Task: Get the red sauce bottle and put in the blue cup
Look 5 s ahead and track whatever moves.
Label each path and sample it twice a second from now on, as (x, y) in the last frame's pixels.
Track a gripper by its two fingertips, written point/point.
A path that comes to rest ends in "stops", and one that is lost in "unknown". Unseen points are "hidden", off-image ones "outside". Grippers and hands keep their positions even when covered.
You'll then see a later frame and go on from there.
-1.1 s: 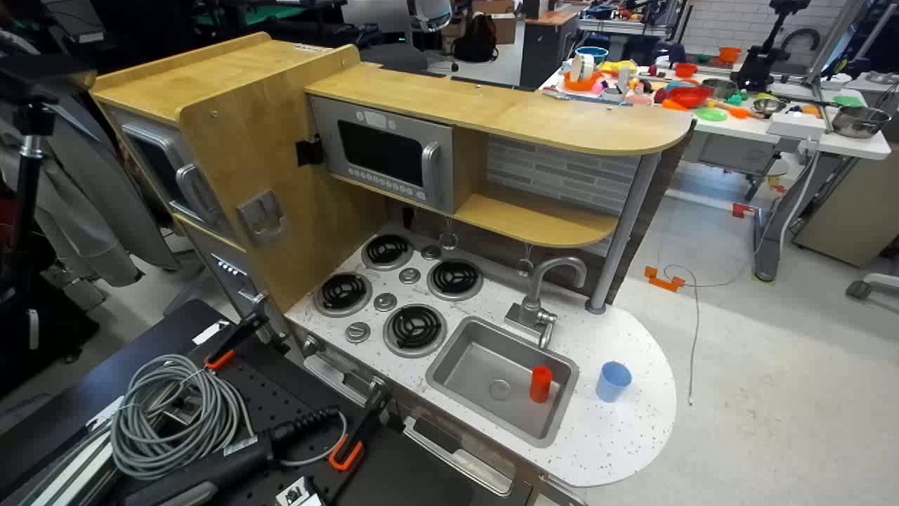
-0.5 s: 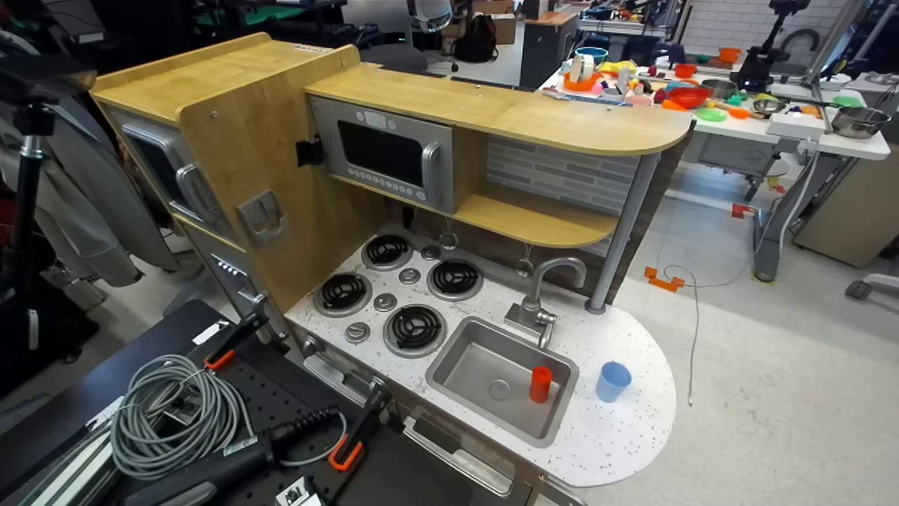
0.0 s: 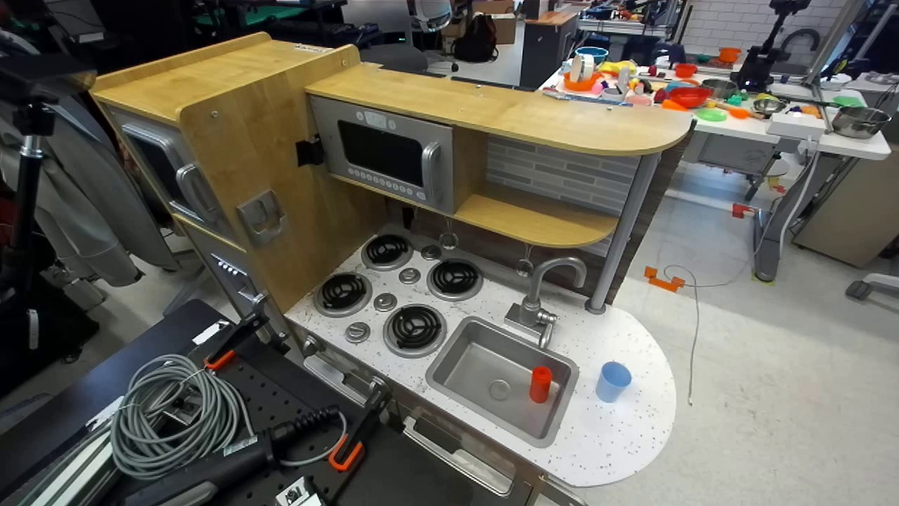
gripper: (31, 14)/outside (131, 22)/(83, 7) (288, 63)/(241, 44) (389, 132)/(344, 110) (475, 227)/(432, 199) (504, 290)/(462, 260) (515, 340)/(475, 309) (526, 390)/(489, 359) (544, 404)/(505, 377) (557, 392)/(515, 372) (563, 386)/(521, 368)

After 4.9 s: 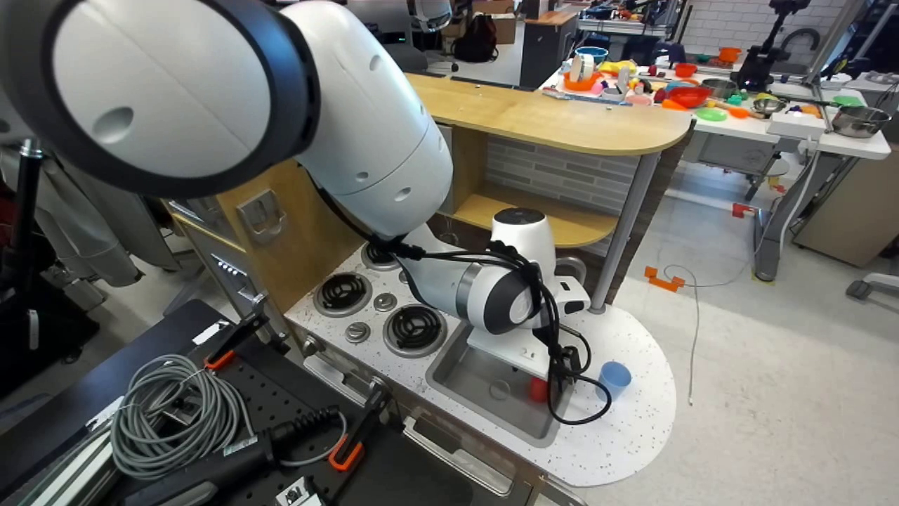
red sauce bottle: (541, 384) (541, 384) (544, 391) (560, 376) (595, 368) (610, 365) (616, 362) (622, 360) (616, 370) (611, 379) (611, 379)
gripper: (562, 387)/(519, 369) (562, 386)/(528, 372) (552, 391)/(535, 384) (565, 379)/(546, 370) (610, 376)/(588, 362) (616, 364)/(597, 349) (622, 359)/(605, 342) (633, 368)/(617, 351) (639, 376)/(610, 343) (644, 380)/(602, 338) (652, 389)/(594, 355)

